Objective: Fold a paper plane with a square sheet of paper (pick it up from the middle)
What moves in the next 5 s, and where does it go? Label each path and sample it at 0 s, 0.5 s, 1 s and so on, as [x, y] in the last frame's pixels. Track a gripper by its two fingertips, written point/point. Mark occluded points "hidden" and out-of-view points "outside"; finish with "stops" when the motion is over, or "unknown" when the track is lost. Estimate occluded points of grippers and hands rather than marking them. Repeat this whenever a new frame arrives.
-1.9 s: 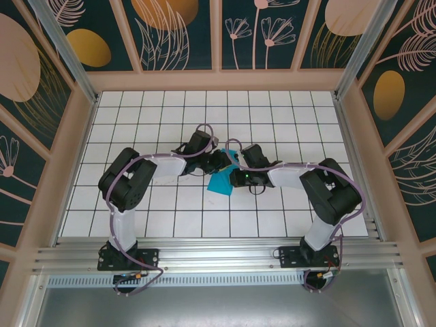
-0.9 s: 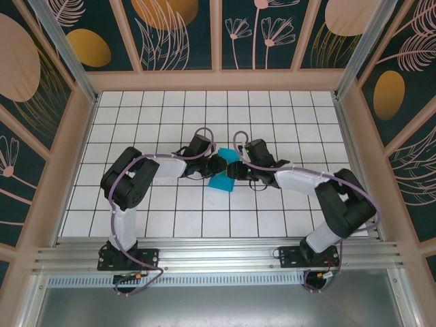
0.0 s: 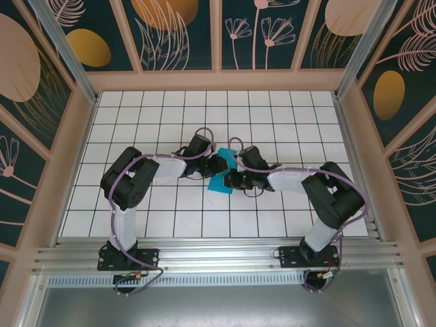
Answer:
robot's right gripper: [225, 183]/[226, 183] [227, 185]/[228, 185] [228, 185]/[229, 185] [223, 184]/[225, 184] [226, 186]/[228, 187] [228, 190]/[230, 191] [232, 194]/[233, 194] [230, 186]/[231, 186] stops

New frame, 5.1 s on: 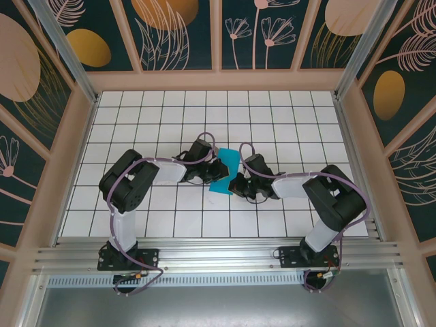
robot's left gripper: [227, 175]/[229, 174] [226, 175]/[228, 174] [222, 171]/[224, 170] [211, 160]/[214, 159] [224, 160]/[226, 159] [222, 169]/[224, 168] stops
robot's right gripper: [230, 189]/[230, 189] [230, 189]/[231, 189] [230, 189]/[231, 189] [231, 189]/[231, 189] [231, 189]/[231, 189] [231, 188]/[232, 188] [222, 177]/[222, 177] [222, 181]/[223, 181] [228, 189]/[228, 189] [233, 193]/[234, 193] [226, 183]/[227, 184]

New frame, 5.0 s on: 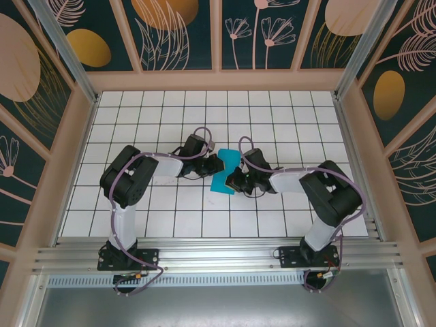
blue paper sheet: [225, 171] [225, 171] [225, 171] [225, 171] [224, 171] [224, 170] [223, 170] [232, 166] [255, 158] [245, 163] [234, 168]
robot's left gripper: [222, 169]/[224, 168] [222, 169]/[224, 168] [222, 168]/[225, 167] [220, 166]/[224, 164] [220, 168]/[223, 166] [220, 168]/[223, 167] [220, 168]/[223, 166] [211, 154]/[217, 152] [182, 146]/[192, 141] [150, 153]/[160, 145] [153, 155]/[164, 147]
robot's right gripper: [226, 184]/[227, 184] [234, 194]/[235, 194] [236, 178]/[241, 182] [232, 174]/[238, 179] [231, 174]/[236, 178] [230, 173]/[234, 177] [229, 171]/[231, 173] [234, 167]/[234, 167] [257, 151]/[258, 151] [244, 169]/[244, 169] [214, 170]/[225, 169]

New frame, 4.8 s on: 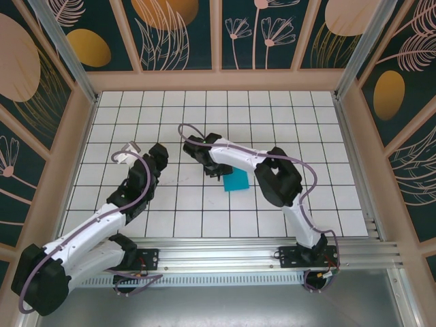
robot's left gripper: [147, 155]/[158, 145] [191, 145]/[199, 142] [224, 153]/[230, 151] [223, 158]/[229, 156] [224, 158]/[230, 156] [223, 161]/[229, 159] [224, 161]/[230, 159] [218, 158]/[226, 159] [224, 181]/[234, 189] [225, 187]/[235, 198] [225, 181]/[234, 189]
robot's right gripper: [221, 172]/[229, 170] [246, 154]/[256, 159] [249, 167]/[255, 172] [243, 165]/[249, 170] [241, 165]/[246, 169] [239, 165]/[244, 170] [239, 166]/[242, 168] [239, 169]/[240, 170] stops

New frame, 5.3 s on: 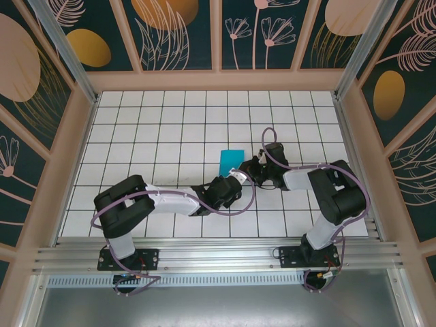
robot's right gripper: [238, 169]/[239, 170] [238, 170]/[239, 171] [239, 169]/[239, 171] [239, 170]/[241, 172] [245, 161]/[251, 167] [243, 158]/[248, 162] [243, 167]/[250, 176] [238, 162]/[241, 169] stops

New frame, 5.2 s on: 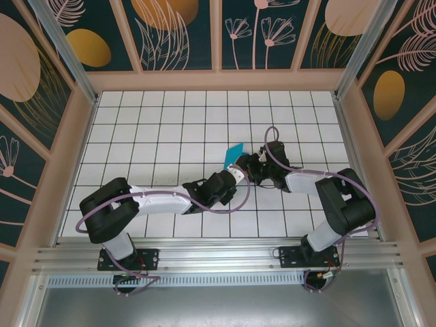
robot's left gripper: [229, 180]/[232, 183] [232, 185]/[233, 186] [235, 187]/[236, 188] [234, 189]/[235, 191] [236, 188]/[237, 190] [235, 187]/[237, 188] [230, 181]/[232, 182] [228, 181]/[231, 182] [229, 179]/[231, 181] [228, 178]/[231, 180] [228, 175]/[231, 177]
robot's right gripper: [235, 164]/[239, 170] [238, 165]/[243, 171] [250, 160]/[254, 164] [242, 162]/[243, 163] stops

